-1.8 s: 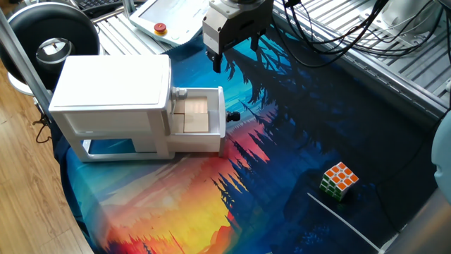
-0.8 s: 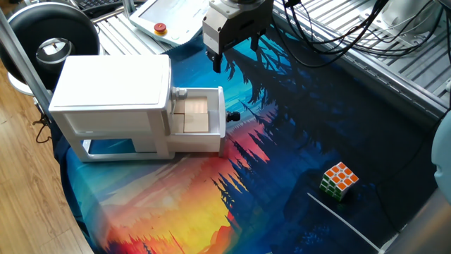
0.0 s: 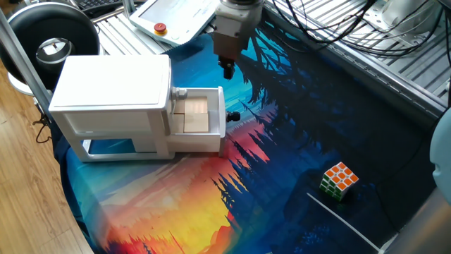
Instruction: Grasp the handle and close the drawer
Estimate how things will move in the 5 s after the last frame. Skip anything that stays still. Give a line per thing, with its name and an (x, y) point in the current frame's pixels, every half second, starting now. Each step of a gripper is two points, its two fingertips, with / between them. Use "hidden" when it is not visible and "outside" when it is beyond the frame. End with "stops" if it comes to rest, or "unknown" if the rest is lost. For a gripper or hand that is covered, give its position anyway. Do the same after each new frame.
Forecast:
gripper: (235, 62)/(236, 60) (235, 63)/(235, 61) (235, 65)/(235, 63) (237, 69)/(237, 67) (236, 72)/(236, 70) (229, 70)/(227, 63) (239, 77)/(232, 56) (251, 78)/(241, 59) (263, 75)/(250, 57) (265, 77)/(252, 60) (259, 80)/(247, 62)

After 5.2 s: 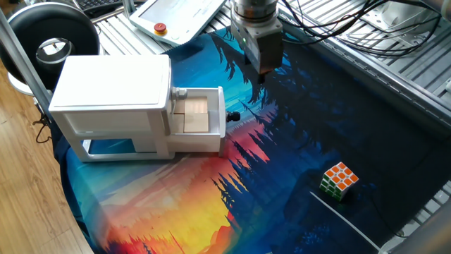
gripper: (258, 80)/(246, 62) (262, 77)/(251, 59) (260, 83)/(254, 64) (259, 85)/(254, 66) (257, 84)/(252, 65) (254, 82)/(250, 63) (247, 86)/(244, 67) (240, 94)/(237, 75) (238, 106)/(235, 87) (233, 117)/(232, 98) (236, 122)/(233, 102)

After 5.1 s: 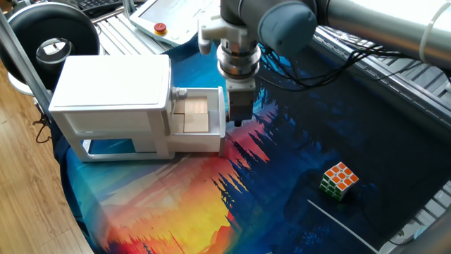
white drawer with black knob: (183, 120) (183, 120) (183, 120) (183, 120) (183, 121) (183, 121) (183, 121) (182, 121) (178, 121) (174, 121) (171, 121)
gripper: (237, 123)/(234, 103) (240, 126)/(237, 105) (234, 131)/(232, 111) (232, 125)/(231, 119) (232, 125)/(231, 118) (232, 124)/(232, 117) (233, 122)/(233, 120) (231, 121)/(231, 118) (227, 120)/(227, 118) (223, 121)/(223, 118) (220, 121)/(220, 119)

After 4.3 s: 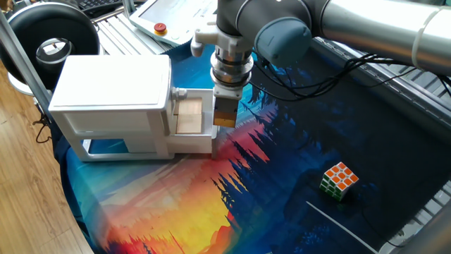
white drawer with black knob: (175, 121) (172, 121) (170, 122) (166, 122) (164, 122) (162, 120) (162, 119) (159, 120) (157, 120) stops
gripper: (225, 120)/(225, 118) (222, 121)/(222, 118) (218, 122)/(218, 120) (216, 122)/(216, 120) (214, 121)/(214, 119) (211, 120)/(212, 118) (211, 117)/(212, 115) (207, 118)/(207, 116) stops

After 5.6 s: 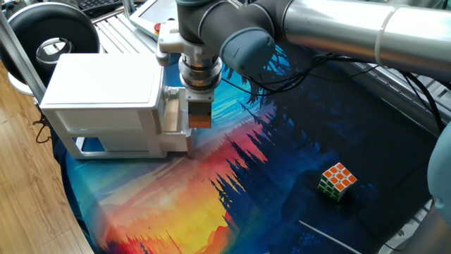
white drawer with black knob: (151, 120) (147, 120) (144, 121) (140, 121) (137, 121) (139, 121) (140, 120) (146, 119) (150, 118) (149, 118) (142, 120)
gripper: (201, 118)/(201, 116) (196, 120)/(196, 118) (195, 120)/(195, 118) (190, 120)/(191, 118) (189, 121)/(189, 118) (190, 119)/(190, 117) (190, 119)/(190, 116) (194, 115)/(194, 113) (200, 112)/(200, 109) (198, 112)/(198, 110) (190, 116)/(189, 114)

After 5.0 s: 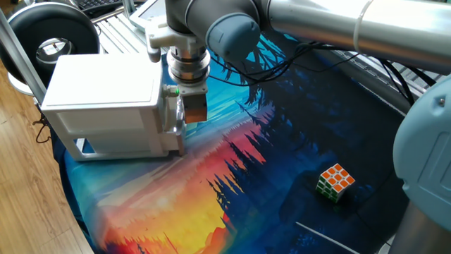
white drawer with black knob: (142, 120) (140, 121) (143, 121) (141, 122) (139, 122) (130, 123) (129, 123) (125, 123) (123, 123) stops
white plastic cabinet: (107, 106) (105, 107) (106, 108) (105, 108) (103, 108) (98, 109) stops
gripper: (190, 116)/(189, 114) (187, 118)/(187, 116) (192, 116)/(192, 114) (189, 117)/(189, 115) (189, 117)/(189, 114) (177, 118)/(177, 116) (175, 120)/(175, 118) (167, 120)/(167, 117) (163, 120)/(163, 117) (161, 119)/(161, 117) (160, 119)/(160, 116)

